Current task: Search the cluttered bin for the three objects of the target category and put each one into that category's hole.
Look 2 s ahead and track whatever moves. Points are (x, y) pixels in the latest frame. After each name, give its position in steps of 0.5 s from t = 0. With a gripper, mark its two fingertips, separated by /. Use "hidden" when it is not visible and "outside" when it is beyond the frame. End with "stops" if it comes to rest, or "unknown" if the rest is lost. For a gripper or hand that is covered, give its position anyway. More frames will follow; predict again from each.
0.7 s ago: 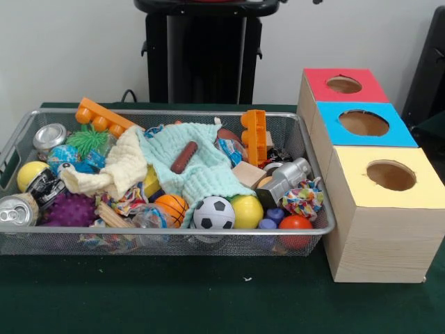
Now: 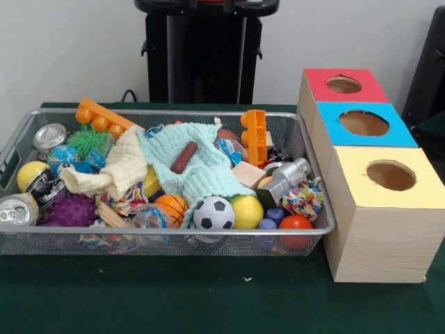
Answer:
gripper: (221, 9)/(194, 6) (190, 7)/(161, 3) (156, 3)/outside (196, 8)/(162, 3) (258, 46)/(227, 44)

